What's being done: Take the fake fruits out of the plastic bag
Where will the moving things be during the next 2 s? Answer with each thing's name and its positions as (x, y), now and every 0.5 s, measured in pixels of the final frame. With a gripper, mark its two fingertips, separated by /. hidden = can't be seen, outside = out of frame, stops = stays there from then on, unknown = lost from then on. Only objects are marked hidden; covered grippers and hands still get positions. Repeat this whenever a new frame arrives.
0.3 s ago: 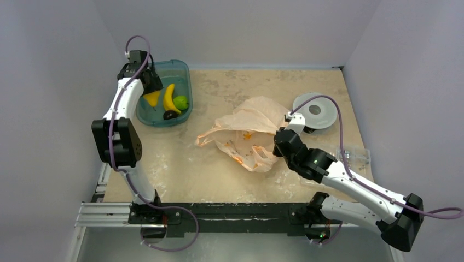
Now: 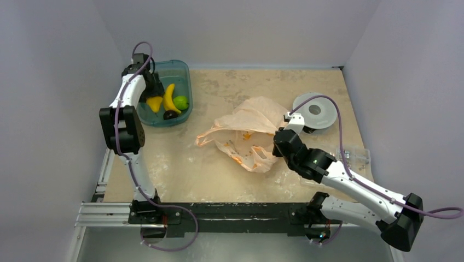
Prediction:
yellow fake pear: (154, 103) (156, 108) (156, 111) stops
robot's left gripper: (148, 101)/(161, 97) (151, 109)/(165, 106) (150, 109)/(169, 103) (149, 90)/(170, 86) (154, 106)/(176, 115)
robot's right gripper: (275, 141)/(276, 141) (275, 142)/(276, 142) (274, 145)/(276, 145) (266, 139)/(286, 138) (297, 118)/(320, 118)

